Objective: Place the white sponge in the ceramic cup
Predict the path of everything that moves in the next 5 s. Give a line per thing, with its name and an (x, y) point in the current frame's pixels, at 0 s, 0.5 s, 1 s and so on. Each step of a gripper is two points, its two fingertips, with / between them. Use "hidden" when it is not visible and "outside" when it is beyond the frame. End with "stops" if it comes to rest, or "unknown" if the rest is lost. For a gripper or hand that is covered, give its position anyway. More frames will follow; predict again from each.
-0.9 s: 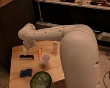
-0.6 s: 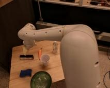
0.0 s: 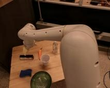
robot's right gripper: (25, 54)/(35, 46) (25, 54)/(35, 46) (25, 54)/(35, 46) (25, 55)/(35, 46) (20, 59)/(28, 48) (14, 67)/(19, 54) (16, 72)/(21, 59) (16, 76)/(21, 63) (18, 77)/(23, 64) (19, 78)/(23, 65) (18, 79)/(22, 67)

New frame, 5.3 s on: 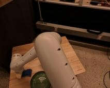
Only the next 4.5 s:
blue and white sponge: (26, 73) (27, 70) (29, 66) (32, 61) (36, 54) (40, 52) (42, 53) (42, 54) (42, 56) (42, 57)
robot's right gripper: (18, 77)/(21, 70) (19, 72)/(19, 71) (22, 67)/(22, 66) (24, 59)/(24, 58) (30, 50)/(30, 49) (38, 49)/(38, 48) (40, 49)/(41, 49) (40, 52)/(40, 51) (37, 56)/(40, 50) (39, 60)/(43, 50)

